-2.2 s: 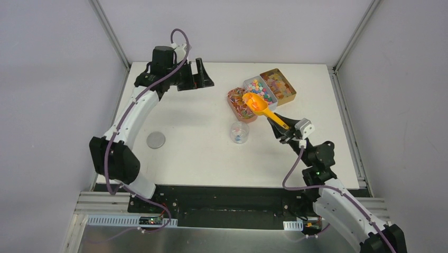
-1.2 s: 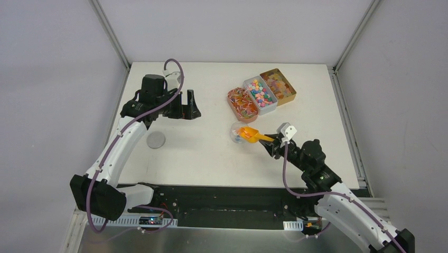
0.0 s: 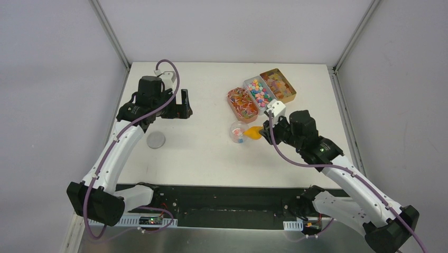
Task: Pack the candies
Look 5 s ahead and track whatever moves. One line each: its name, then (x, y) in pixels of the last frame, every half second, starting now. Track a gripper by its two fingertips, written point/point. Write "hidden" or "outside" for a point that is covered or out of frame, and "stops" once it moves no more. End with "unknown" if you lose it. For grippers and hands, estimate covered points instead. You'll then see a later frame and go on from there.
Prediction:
orange plastic scoop: (257, 132) (255, 123) (254, 113) (254, 109) (253, 109) stops
robot's left gripper: (171, 110)/(192, 112) (177, 111)/(194, 112) (200, 104)/(206, 101) (212, 92)/(216, 89) (220, 90)/(222, 89) (225, 93)/(228, 91) stops
robot's right gripper: (260, 131)/(263, 127) (258, 124)/(262, 121) (255, 108)/(259, 106) (258, 103)/(262, 101) (253, 106)/(257, 103) (252, 108)/(255, 105) (252, 110)/(255, 107) stops

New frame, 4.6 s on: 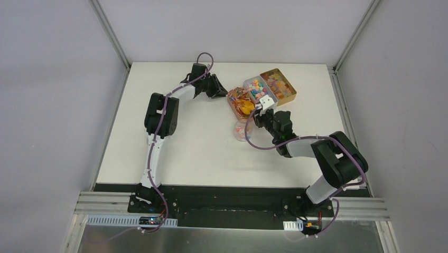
orange plastic scoop: (249, 110) (251, 110) (251, 110) (251, 108) (251, 108) (256, 105) (262, 100) (265, 103) (263, 117) (260, 129) (260, 133)
robot's left gripper: (227, 94)/(229, 93) (227, 94)/(229, 93) (227, 95)/(229, 93) (226, 96)/(228, 95) (225, 93)/(228, 92) (224, 91)/(227, 90) (218, 84)/(223, 82) (201, 92)/(212, 91) (188, 106)/(206, 107) (184, 109)/(202, 111) (183, 111)/(201, 113)
robot's right gripper: (251, 110)/(254, 108) (251, 111)/(255, 109) (252, 111)/(256, 109) (253, 110)/(257, 108) (254, 111)/(258, 109) (260, 110)/(264, 107) (266, 106)/(270, 103) (270, 111)/(275, 108) (269, 124)/(273, 120) (264, 136)/(268, 133) (263, 138)/(266, 134)

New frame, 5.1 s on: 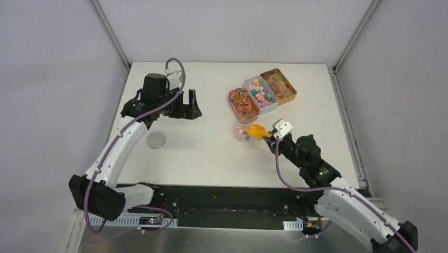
orange plastic scoop: (260, 133) (260, 130) (262, 126) (266, 126) (259, 123) (253, 118) (253, 109) stops
small clear round cup: (243, 131) (243, 131) (243, 131) (242, 131) (237, 131) (230, 131) stops
robot's left gripper: (183, 111)/(201, 113) (180, 111)/(199, 113) (175, 110)/(195, 112) (177, 110)/(194, 112) (180, 112)/(195, 113) (198, 103)/(207, 101) (212, 88)/(218, 86) (220, 92)/(225, 90) (226, 93)/(229, 90) stops
robot's right gripper: (263, 136)/(267, 133) (263, 130)/(267, 127) (265, 123)/(269, 121) (266, 123)/(270, 121) (258, 124)/(261, 121) (254, 116)/(258, 113) (254, 105)/(258, 102) (254, 105)/(257, 102) (252, 105)/(255, 103) (253, 108)/(256, 105) (253, 110)/(257, 108)

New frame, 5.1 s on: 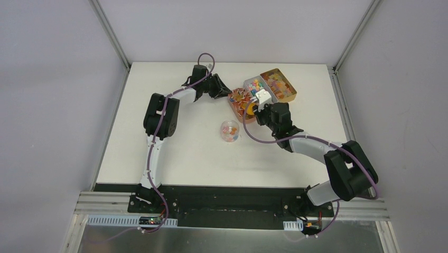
orange plastic scoop: (253, 110) (252, 111) (251, 111) (250, 111) (249, 111) (250, 112) (251, 112) (251, 113) (253, 110) (255, 107) (258, 102)

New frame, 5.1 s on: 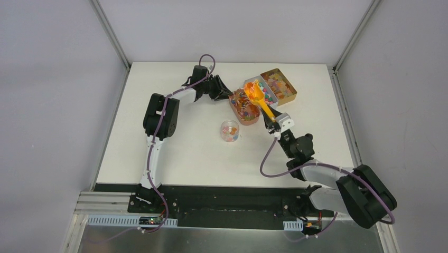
orange plastic scoop: (259, 101) (260, 99) (259, 104) (257, 113) (251, 125) (245, 134) (245, 133) (246, 130) (246, 128) (257, 114) (267, 95)
robot's left gripper: (230, 96)/(233, 93) (229, 92)/(232, 90) (214, 79)/(224, 75) (190, 81)/(207, 80) (175, 115)/(194, 117) (174, 118)/(192, 121) (173, 117)/(192, 120) (172, 117)/(191, 120) (170, 116)/(190, 119) stops
robot's right gripper: (262, 107)/(266, 105) (264, 108)/(269, 105) (265, 114)/(269, 111) (263, 122)/(266, 119) (255, 134)/(258, 130) (251, 139)/(254, 135) (249, 138)/(252, 134) (250, 134)/(253, 129) (247, 130)/(249, 126) (258, 111)/(262, 108) (268, 90)/(272, 88)

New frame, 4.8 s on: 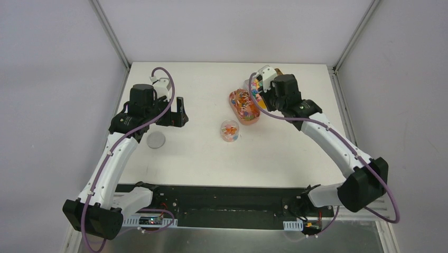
orange plastic scoop: (265, 101) (267, 92) (267, 93) (266, 94) (265, 96) (267, 99) (268, 101) (268, 100) (270, 96) stops
robot's right gripper: (265, 99)/(269, 97) (268, 91)/(272, 89) (269, 94)/(273, 91) (266, 94)/(269, 92) (266, 97)/(269, 95) (267, 101)/(271, 100) (269, 105)/(273, 103) (271, 104)/(275, 102) (275, 99)/(279, 98) stops

